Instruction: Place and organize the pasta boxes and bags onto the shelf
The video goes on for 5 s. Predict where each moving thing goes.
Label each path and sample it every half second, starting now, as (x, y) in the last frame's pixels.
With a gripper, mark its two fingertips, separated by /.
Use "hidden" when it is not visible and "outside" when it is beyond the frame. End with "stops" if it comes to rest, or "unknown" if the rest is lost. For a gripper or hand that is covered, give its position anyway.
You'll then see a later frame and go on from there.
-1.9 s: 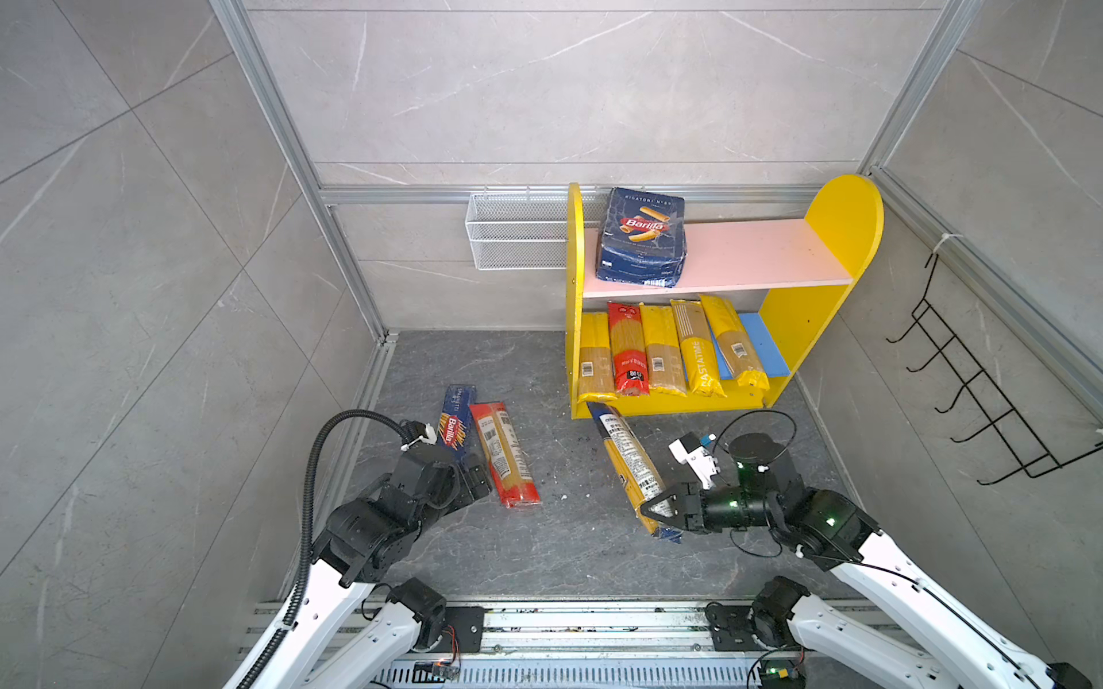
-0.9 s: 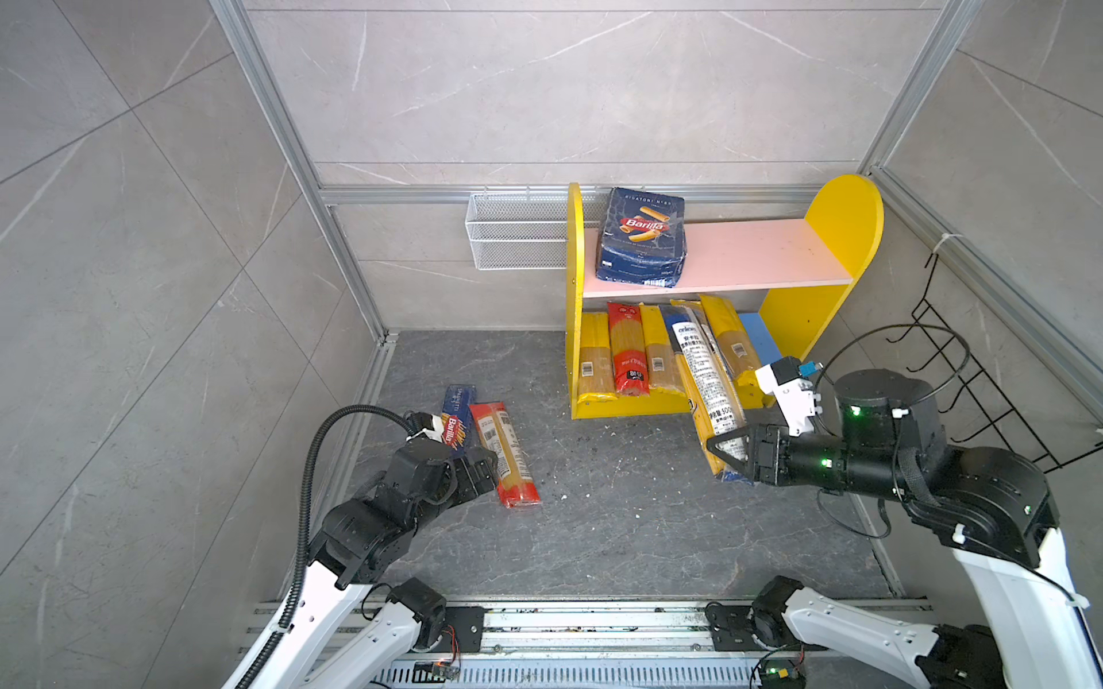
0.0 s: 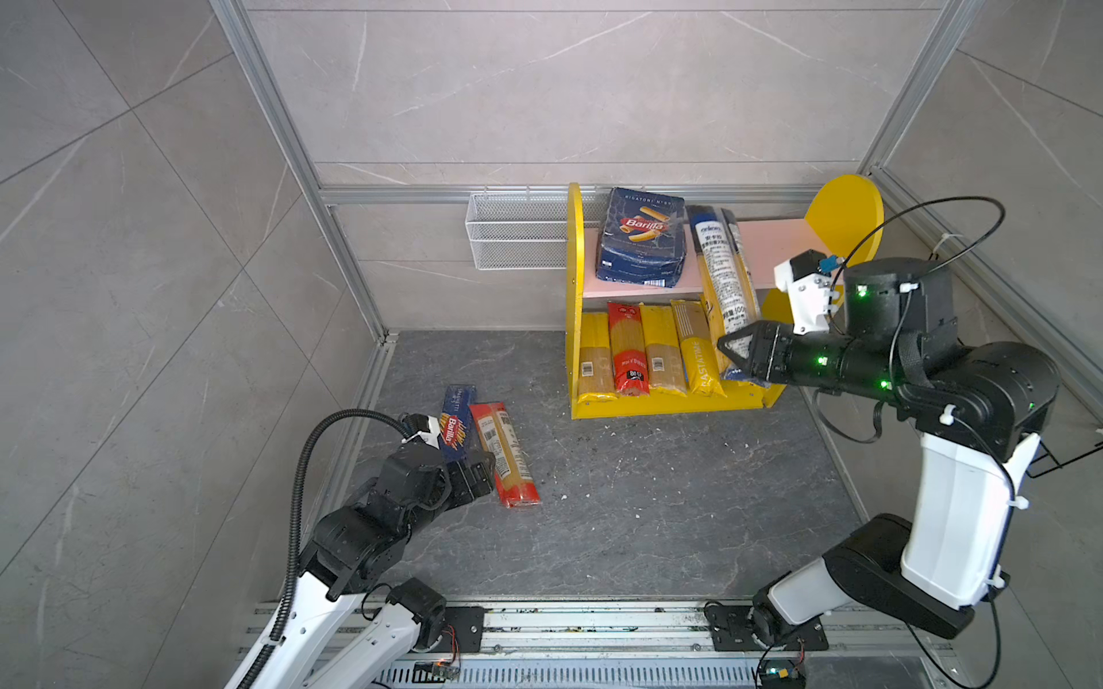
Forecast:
yellow and blue spaghetti bag: (727, 293) (761, 244) (756, 227) (711, 240) (698, 245) stops
robot's left gripper: (451, 472)/(494, 456) (452, 464)/(496, 448) (465, 452)/(510, 437) (466, 449)/(510, 435) (463, 451)/(507, 438) (457, 471)/(500, 457) (442, 500)/(484, 484) (445, 498)/(488, 482) (435, 475)/(476, 452) (434, 453)/(467, 425) (423, 437)/(454, 408)
robot's right gripper: (721, 342)/(741, 345) (750, 268)/(761, 279) (750, 251)/(756, 264) (695, 254)/(705, 270) (716, 240)/(740, 260) (706, 336)/(736, 346) (627, 442)/(658, 442) (564, 473)/(597, 464) (551, 481)/(585, 471) (526, 475)/(559, 462) (496, 477)/(528, 462)

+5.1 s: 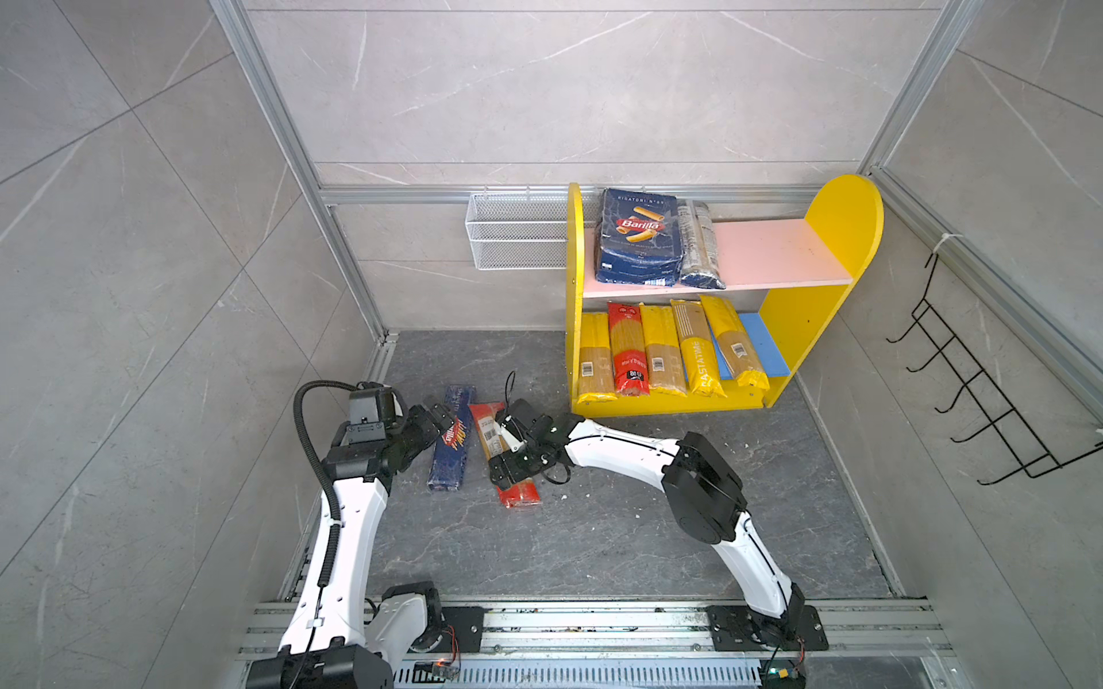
red spaghetti bag: (505, 453) (505, 453) (506, 455) (510, 465) (540, 466) (567, 455) (625, 437) (685, 394) (718, 328) (763, 255) (763, 239)
robot's left gripper: (421, 436)/(452, 407) (418, 419)/(449, 390) (415, 389)/(447, 360) (421, 383)/(451, 354) (445, 370)/(478, 347) (449, 354)/(486, 337) (489, 388)/(530, 380) (536, 375)/(582, 380) (584, 358)/(631, 371) (611, 345)/(659, 360) (635, 350)/(683, 367)
robot's right gripper: (492, 480)/(525, 464) (493, 483)/(525, 464) (505, 480)/(523, 469) (517, 491)/(530, 485) (544, 493)/(555, 491) (563, 488)/(573, 485) (633, 468)/(644, 466) (694, 433)/(708, 430) (711, 367)/(727, 365) (750, 296)/(766, 299) (750, 273)/(763, 278)

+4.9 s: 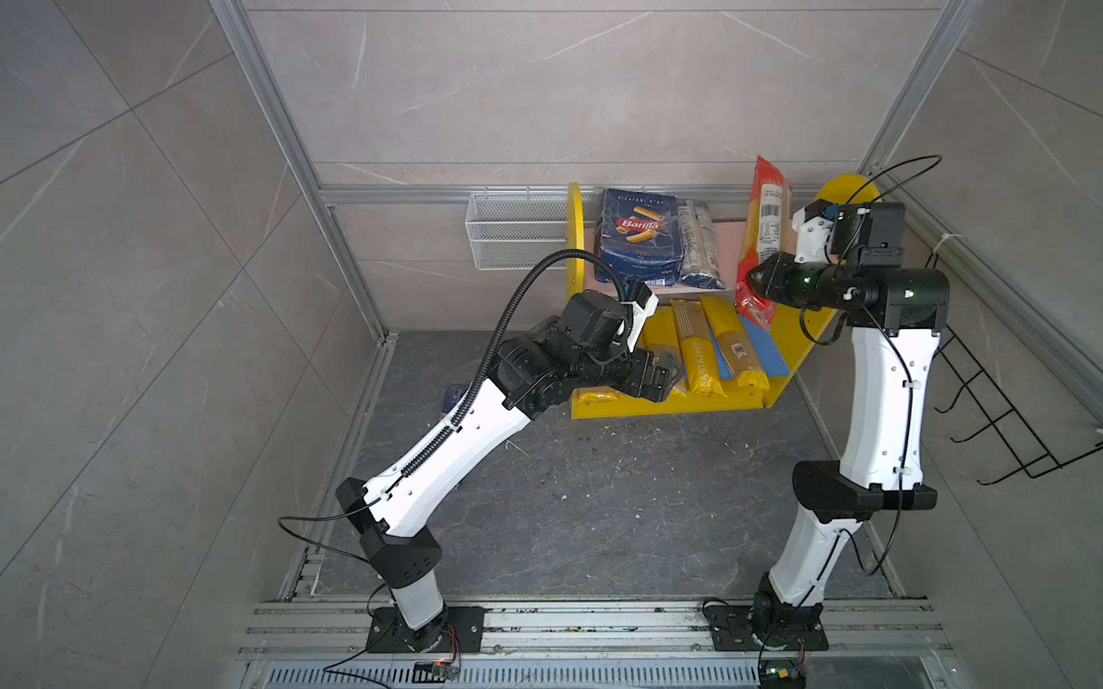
red spaghetti bag: (763, 241) (760, 224) (739, 243) stops
robot's left gripper: (635, 349)/(683, 367) (631, 351)/(679, 369) (632, 354)/(681, 371) (581, 383)/(629, 398) (482, 422)/(528, 417) (448, 449)/(492, 431) (423, 472)/(461, 444) (423, 478)/(455, 446) (420, 481)/(451, 450) (423, 481)/(453, 451) (440, 465)/(471, 441)
robot's right gripper: (750, 275)/(763, 279) (745, 255)/(756, 260) (733, 237)/(763, 251) (753, 268)/(791, 281) (684, 374)/(720, 376) (614, 451)/(650, 442) (554, 485)/(589, 471) (546, 487)/(580, 473) (551, 483)/(584, 471) (556, 483)/(588, 471) (559, 479)/(591, 468)

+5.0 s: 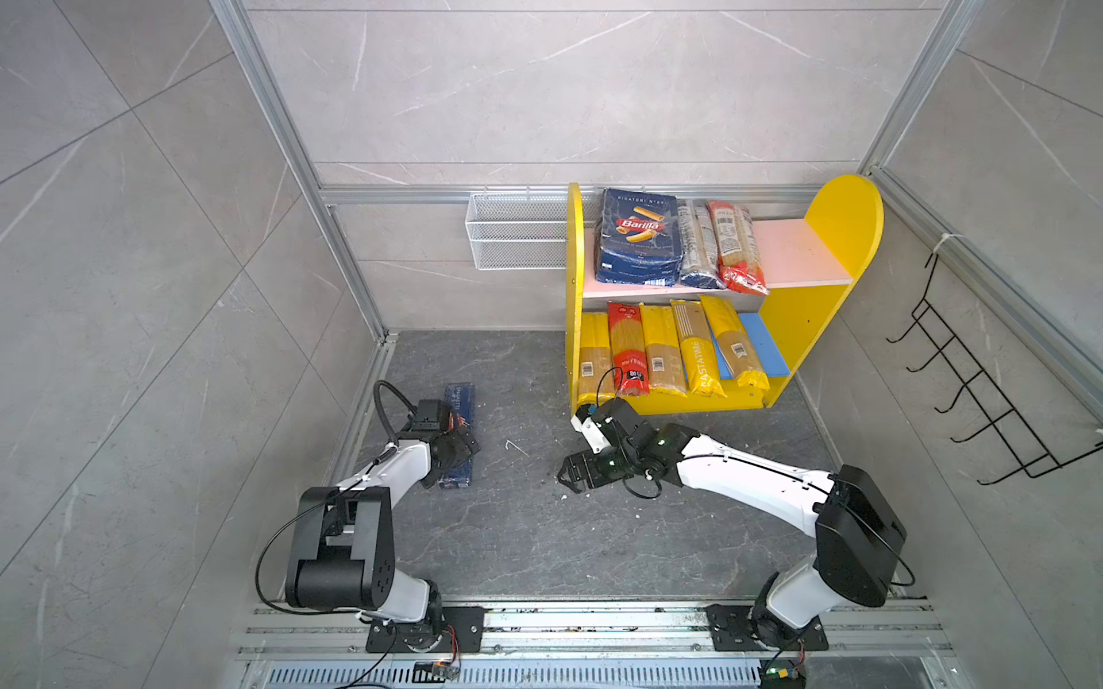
slim blue Barilla spaghetti box: (457, 436) (462, 435) (469, 434) (505, 450) (553, 486) (570, 480) (582, 475) stops
robot's left gripper: (439, 466)/(470, 442) (447, 463)/(480, 445) (464, 463)/(491, 452) (504, 481)/(521, 476) (547, 520)/(566, 519) (576, 501)/(606, 501) (535, 497)/(575, 495) (476, 496)/(522, 488) (469, 498)/(514, 489) stops
robot's right gripper: (559, 479)/(591, 468) (563, 478)/(595, 468) (570, 482)/(602, 472) (588, 491)/(620, 481) (619, 506)/(653, 496) (638, 515)/(676, 506) (619, 525)/(657, 516) (572, 530)/(612, 520) (555, 513)/(595, 506) (553, 507)/(591, 502) (564, 506)/(587, 504)

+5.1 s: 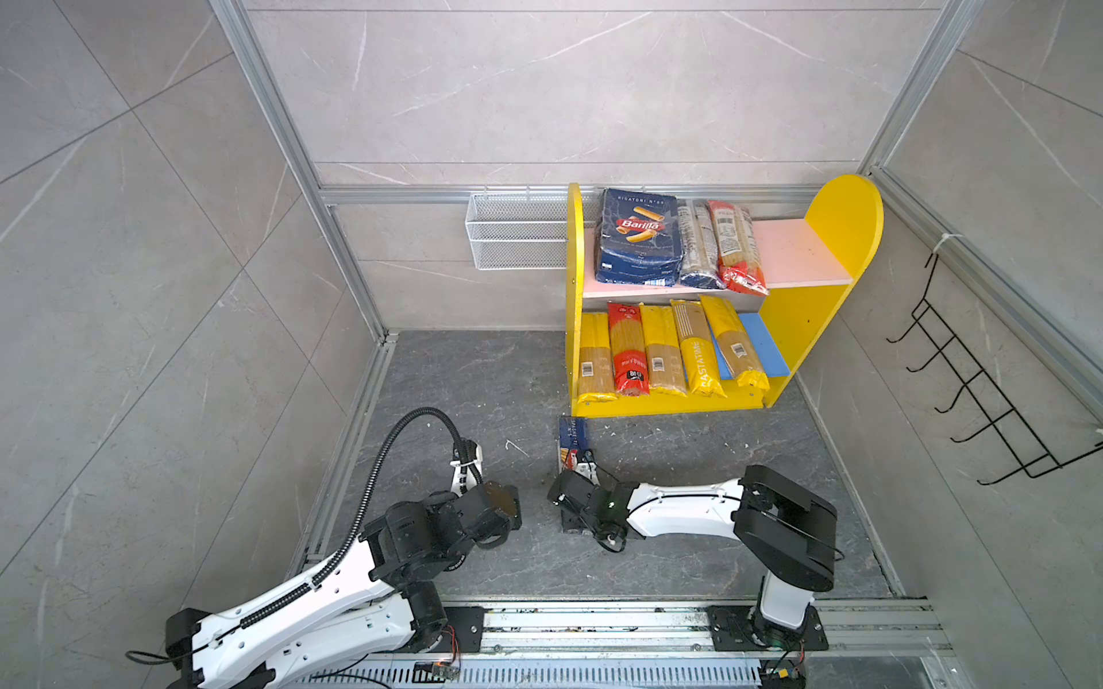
slim blue Barilla spaghetti box: (576, 472) (579, 484) (586, 500) (596, 501) (617, 498) (658, 477) (732, 442) (794, 378) (843, 299) (829, 270) (803, 243)
robot's left gripper: (467, 497)/(516, 491) (469, 493)/(518, 486) (473, 485)/(522, 478) (472, 476)/(522, 470) (484, 461)/(535, 455) (517, 440)/(567, 438) (536, 425)/(585, 425) (544, 421)/(591, 422) (551, 418)/(597, 419) (549, 411)/(594, 410) (540, 416)/(583, 412)
robot's right gripper: (565, 507)/(587, 506) (572, 517)/(588, 518) (584, 534)/(597, 536) (593, 532)/(604, 537) (616, 530)/(626, 534) (656, 518)/(666, 520) (723, 492)/(733, 494) (766, 434)/(780, 435) (818, 373)/(835, 372) (794, 349)/(816, 347) (770, 326)/(794, 325)

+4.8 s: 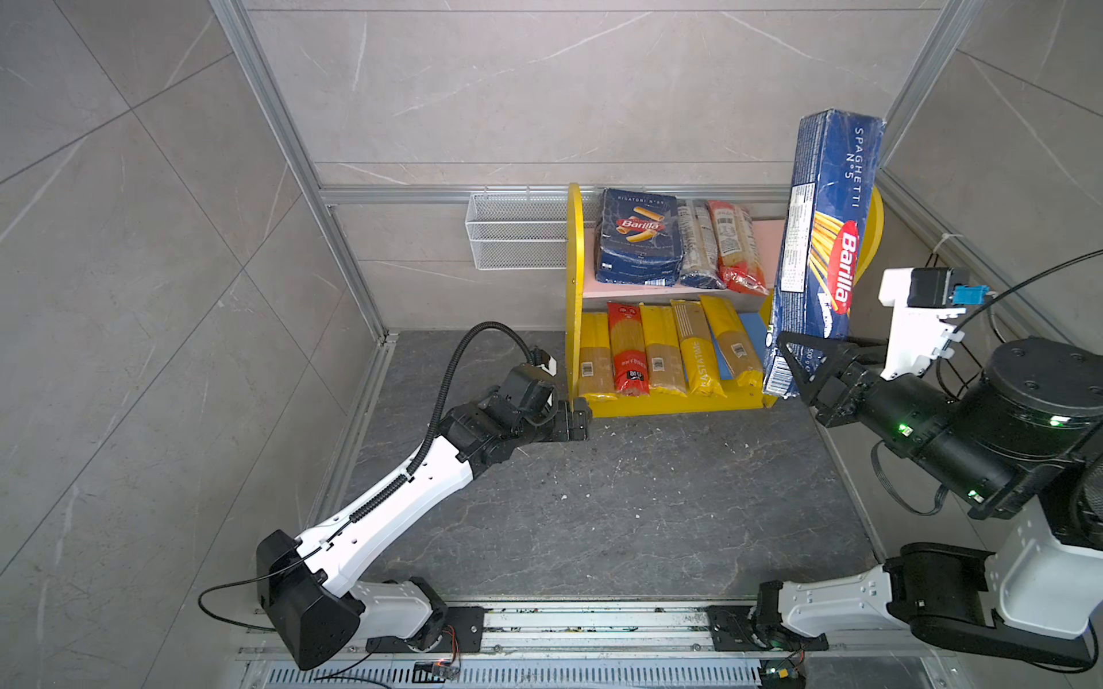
slim blue Barilla spaghetti box: (822, 255) (781, 230) (791, 211) (805, 212) (804, 216) (798, 220) (787, 230) (777, 240) stops
robot's left gripper: (546, 413)/(590, 411) (534, 415)/(576, 411) (510, 415)/(551, 407) (501, 414)/(543, 405) (509, 410)/(550, 401) (510, 409)/(551, 399) (510, 409)/(551, 399) (509, 408)/(550, 399) (504, 408)/(545, 399) (495, 424)/(536, 417) (488, 450)/(529, 444)
robot's right gripper: (780, 336)/(804, 334) (749, 310)/(774, 309) (734, 276)/(754, 283) (779, 234)/(788, 249) (790, 232)/(795, 247) (777, 246)/(785, 258) (772, 248)/(787, 257) (765, 250)/(801, 264) (780, 239)/(822, 253) (775, 307)/(820, 320) (725, 427)/(773, 434)

